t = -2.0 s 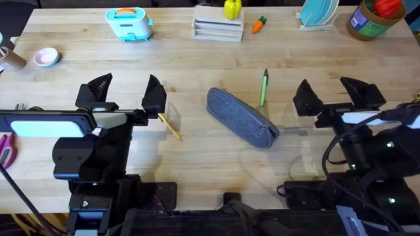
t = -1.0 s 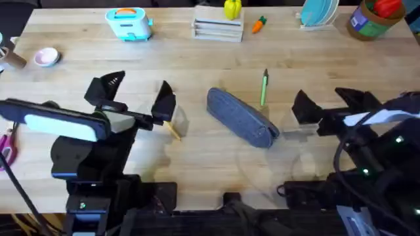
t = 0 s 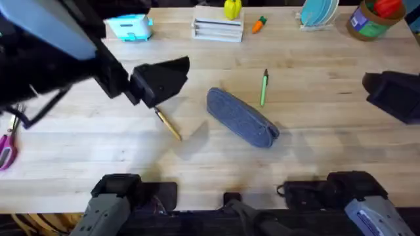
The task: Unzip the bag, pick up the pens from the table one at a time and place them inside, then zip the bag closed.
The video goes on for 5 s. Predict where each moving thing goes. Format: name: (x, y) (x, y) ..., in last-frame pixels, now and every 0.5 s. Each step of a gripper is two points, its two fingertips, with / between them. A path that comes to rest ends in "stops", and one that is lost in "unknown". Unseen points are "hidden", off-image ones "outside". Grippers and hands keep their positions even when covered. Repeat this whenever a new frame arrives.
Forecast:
robot's left gripper: (151, 9)/(188, 54) (165, 5)/(185, 54) (189, 20)/(197, 64) (219, 60)/(212, 94) (224, 79)/(214, 106) (226, 82)/(215, 109) (226, 82)/(215, 109) (225, 94)/(222, 101) (223, 98)/(223, 98) stops
robot's right gripper: (372, 71)/outside (379, 59)/outside (379, 59)/outside (379, 59)/outside (379, 59)/outside (379, 59)/outside (379, 59)/outside (379, 59)/outside (363, 85)/(406, 94) (315, 108)/(343, 123) (307, 94)/(331, 112)

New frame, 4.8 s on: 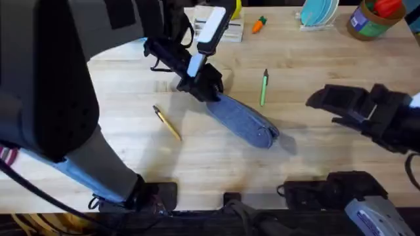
robot's right gripper: (311, 100)/(337, 117) (280, 103)/(307, 116) (260, 121)/(292, 131) (259, 114)/(287, 138) (254, 117)/(282, 141) (244, 124)/(271, 143) (250, 121)/(269, 134) (254, 121)/(267, 130) (259, 125)/(262, 127) (262, 122)/(262, 122) (256, 113)/(256, 113)

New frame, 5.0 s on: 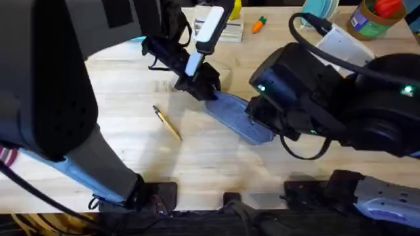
robot's left gripper: (221, 97)/(221, 97) (221, 97)/(221, 97) (220, 97)/(220, 97) (220, 95)/(220, 95) (220, 96)/(220, 96) (220, 96)/(220, 96) (226, 87)/(217, 108) (224, 88)/(213, 114) (190, 49)/(180, 87) (165, 38)/(160, 85) (165, 38)/(160, 85)
robot's right gripper: (256, 113)/(256, 113) (238, 104)/(238, 104) (219, 97)/(219, 97) (218, 91)/(218, 91) (212, 81)/(226, 88) (238, 70)/(266, 77) (269, 83)/(304, 84) (262, 106)/(296, 96) (255, 116)/(286, 99) (265, 104)/(267, 103) (258, 108)/(258, 108)

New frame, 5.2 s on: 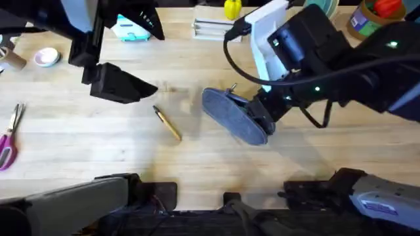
green pen: hidden hidden hidden hidden hidden (264, 88) (264, 88) (265, 86) (269, 82) (272, 78) (273, 85)
robot's right gripper: (252, 106)/(252, 106) (239, 104)/(239, 104) (224, 115)/(246, 97) (224, 113)/(246, 94) (259, 60)/(295, 52) (268, 56)/(300, 64) (259, 76)/(288, 82) (249, 84)/(276, 90) (263, 84)/(267, 86) (270, 89)/(270, 89) (284, 55)/(284, 55)

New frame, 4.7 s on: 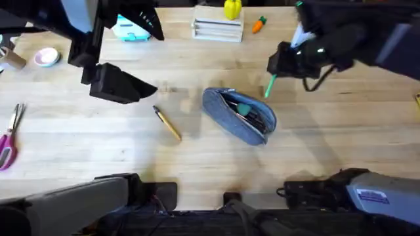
green pen: (274, 77) (272, 90) (265, 105) (252, 113) (244, 108) stops
robot's left gripper: (164, 39)/(160, 85) (163, 40)/(158, 86) (163, 40)/(158, 86) (163, 40)/(158, 86) (163, 40)/(158, 86) (163, 40)/(158, 86) (163, 40)/(158, 86) (163, 40)/(158, 86) (154, 36)/(157, 78) (139, 45)/(167, 59) (139, 55)/(172, 46)
robot's right gripper: (276, 72)/(277, 72) (277, 69)/(277, 69) (261, 105)/(261, 105) (251, 115)/(251, 115) (241, 106)/(241, 106) (236, 111)/(238, 107) (231, 121)/(241, 100) (231, 116)/(242, 92) (238, 63)/(256, 34) (241, 37)/(264, 9) (240, 30)/(264, 1)

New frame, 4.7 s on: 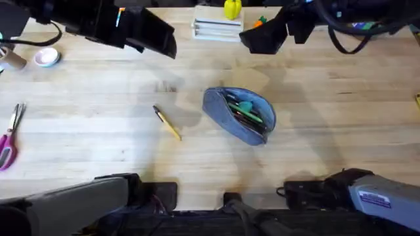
yellow pen: (167, 123) (167, 123) (167, 123) (167, 123) (167, 123) (179, 109) (193, 92) (207, 74) (224, 73) (235, 88) (259, 95)
robot's left gripper: (145, 46)/(175, 49) (130, 65)/(168, 53) (144, 88)/(181, 75) (156, 126)/(184, 110) (160, 137)/(185, 120) (174, 128)/(176, 127) (172, 130)/(172, 130) (205, 78)/(205, 78) (229, 77)/(229, 77) (241, 93)/(241, 93) (268, 102)/(268, 102)
robot's right gripper: (240, 31)/(264, 2) (240, 30)/(264, 1) (240, 30)/(264, 0) (240, 30)/(264, 0) (240, 30)/(264, 0) (240, 30)/(264, 0) (240, 29)/outside (273, 6)/outside outside stops

